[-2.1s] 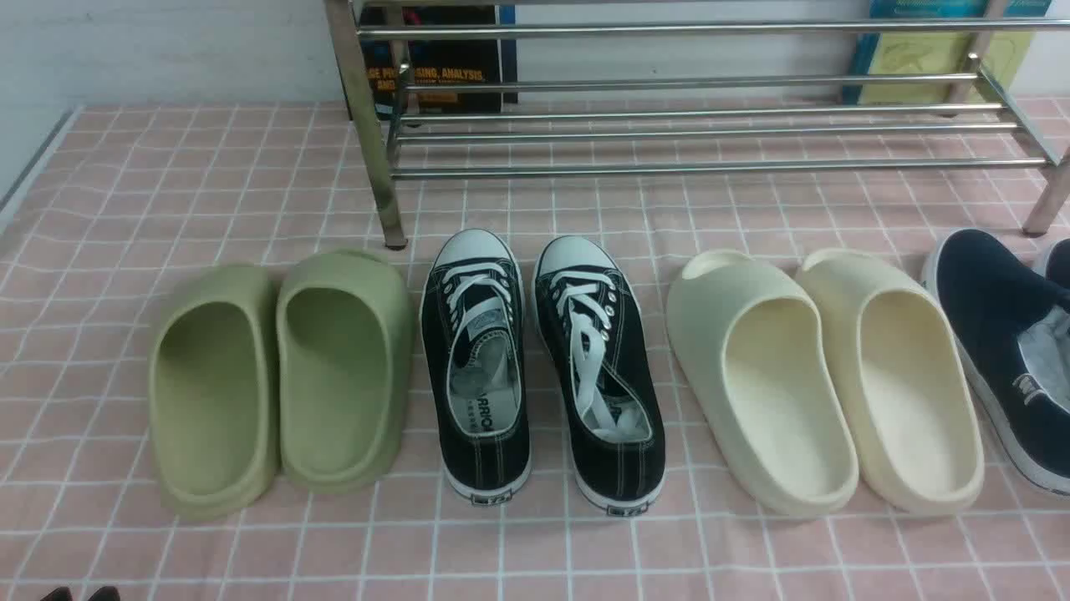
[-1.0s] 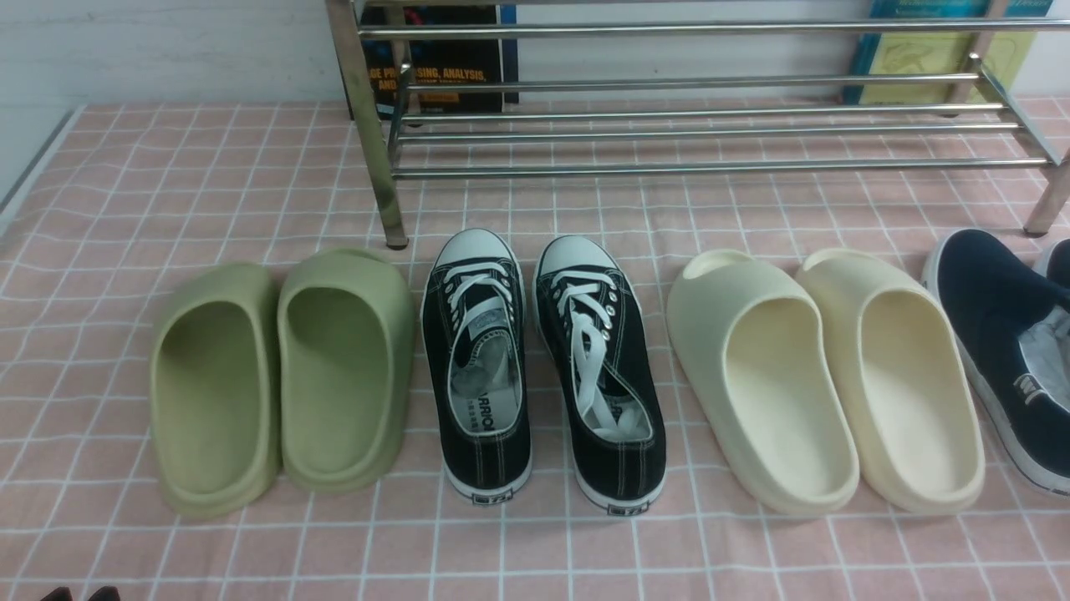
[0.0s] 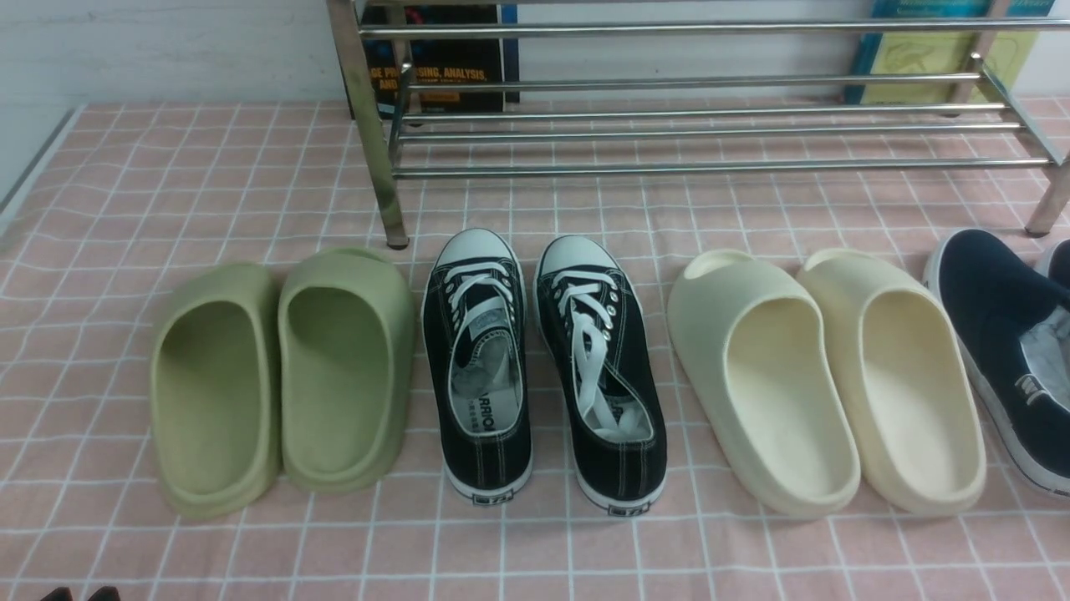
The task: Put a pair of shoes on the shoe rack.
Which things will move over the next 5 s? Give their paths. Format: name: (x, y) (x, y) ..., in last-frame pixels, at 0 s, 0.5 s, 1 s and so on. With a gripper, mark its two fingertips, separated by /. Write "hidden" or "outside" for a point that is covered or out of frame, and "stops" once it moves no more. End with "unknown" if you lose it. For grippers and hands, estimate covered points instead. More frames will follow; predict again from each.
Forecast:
navy canvas shoe: (1016, 357) (1016, 357) (1016, 357) (1019, 341) (1029, 261) (955, 189) (859, 118) (827, 114) stops
robot's right gripper: outside outside outside (995, 386)/(1057, 374) (1033, 345)/(1039, 344) (870, 182)/(874, 181) (826, 141)/(830, 139) (816, 118)/(852, 107) (932, 115)/(939, 112) (909, 166)/(910, 166) (964, 151)/(981, 146)

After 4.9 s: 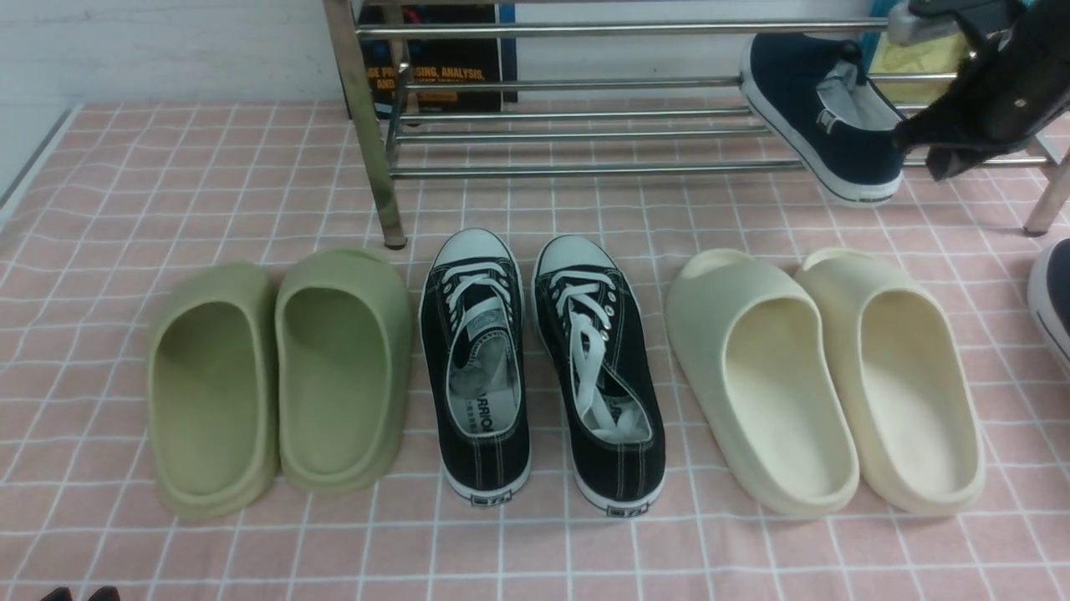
navy canvas shoe: (1057, 304) (1057, 304) (1032, 274) (1008, 234) (980, 154) (945, 104) (931, 110) (928, 113) stops
robot's right gripper: (929, 168)/(939, 166) outside outside (1032, 278)/(1036, 277) (983, 171)/(987, 171) (923, 133)/(926, 133) (896, 133)/(925, 130) (1026, 84)/(1057, 78) (989, 205)/(989, 205) (1008, 173)/(1011, 173) outside

